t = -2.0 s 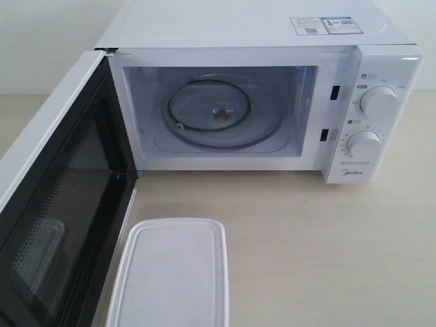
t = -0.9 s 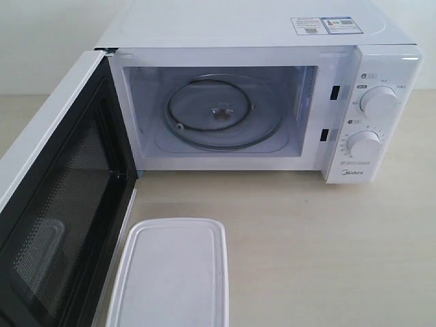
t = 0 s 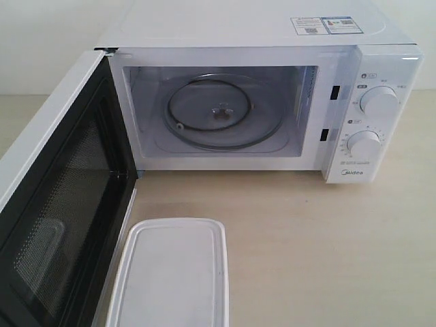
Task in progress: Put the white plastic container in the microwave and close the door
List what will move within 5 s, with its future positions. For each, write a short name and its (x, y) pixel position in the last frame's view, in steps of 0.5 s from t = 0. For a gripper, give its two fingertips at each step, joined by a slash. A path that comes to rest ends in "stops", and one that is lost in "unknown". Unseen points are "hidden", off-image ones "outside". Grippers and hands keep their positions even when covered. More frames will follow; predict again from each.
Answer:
white plastic container: (172, 285) (172, 285) (172, 285) (172, 285) (171, 285) (170, 285) (168, 285) (161, 285) (164, 279) (182, 265) (199, 251)
robot's right gripper: outside outside (333, 160)/(334, 160) (287, 227)/(288, 228) (245, 279)/(256, 285) (235, 271)/(245, 278) (208, 285)/(223, 291) (203, 284)/(212, 287) (207, 278)/(213, 281) (227, 243)/(232, 245) (255, 250)/(260, 253)

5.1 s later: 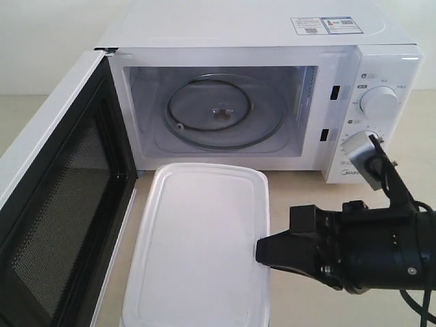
white plastic container: (202, 248) (252, 211) (261, 181) (268, 163) (255, 191) (251, 200) (230, 166) (236, 135) (228, 126) (219, 117) (215, 110)
robot's right gripper: (257, 248)/(263, 251) (302, 213)/(308, 217) (317, 189)/(322, 194) (320, 178)/(324, 184) (296, 213)/(299, 219) (286, 223)/(290, 229) (256, 190)/(260, 196) (256, 155)/(258, 161) (232, 143)/(235, 149) (235, 140)/(237, 146) (228, 121)/(230, 127)

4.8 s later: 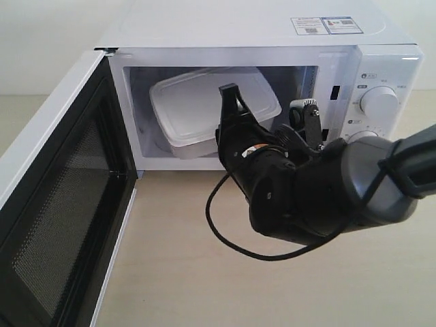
white plastic container: (215, 112) (216, 108) (217, 106) (220, 111) (221, 112) (221, 112) (221, 112) (219, 104) stops
robot's right gripper: (225, 126)/(226, 132) (242, 117)/(243, 122) (226, 117)/(228, 122) (222, 101)/(230, 128) (203, 121)/(221, 148) (221, 146)/(221, 146) (204, 143)/(204, 143) (209, 122)/(209, 122) (207, 127)/(207, 127) (201, 188)/(201, 188) (223, 207)/(223, 207)

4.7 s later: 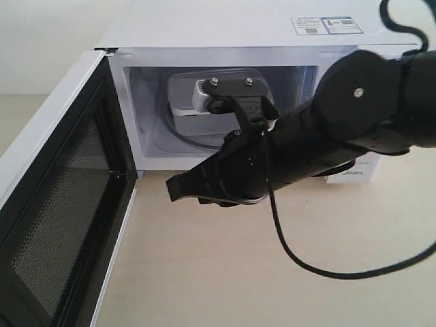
robot's right gripper: (199, 193)/(199, 193) (229, 224)/(229, 224) (245, 193)/(245, 193) outside outside outside outside stops

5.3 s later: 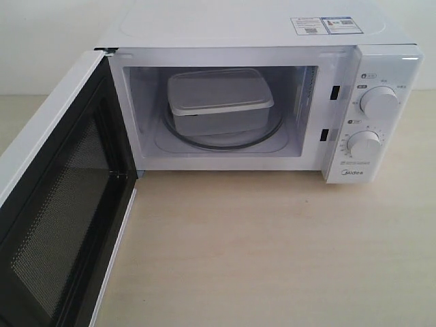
microwave door: (61, 207) (61, 207) (61, 207) (73, 213) (145, 207) (216, 174) (233, 135) (232, 139) (232, 144) stops
robot's left gripper: outside outside outside (4, 184)/(5, 187) (95, 173)/(96, 176) (153, 122)/(155, 124) (150, 80)/(153, 82) stops

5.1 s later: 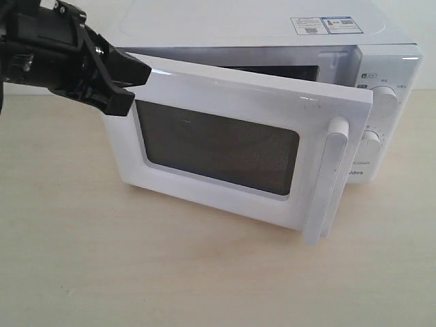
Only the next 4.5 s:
microwave door: (232, 144) (232, 144) (232, 144) (232, 144) (232, 144) (232, 144) (232, 144) (232, 141) (229, 131) (228, 127)
robot's left gripper: (148, 73)/(150, 75) (130, 39)/(132, 41) (131, 43)/(134, 46) (134, 47)/(137, 49) (135, 48)/(137, 50) (135, 48)/(137, 50) (135, 48)/(137, 50) (135, 48)/(137, 50) (135, 48)/(137, 50) (136, 53)/(139, 55)
robot's right gripper: outside outside outside outside outside (389, 11)/(389, 11) (339, 84)/(339, 84) (299, 102)/(299, 102) (314, 74)/(314, 75) (316, 75)/(316, 75)

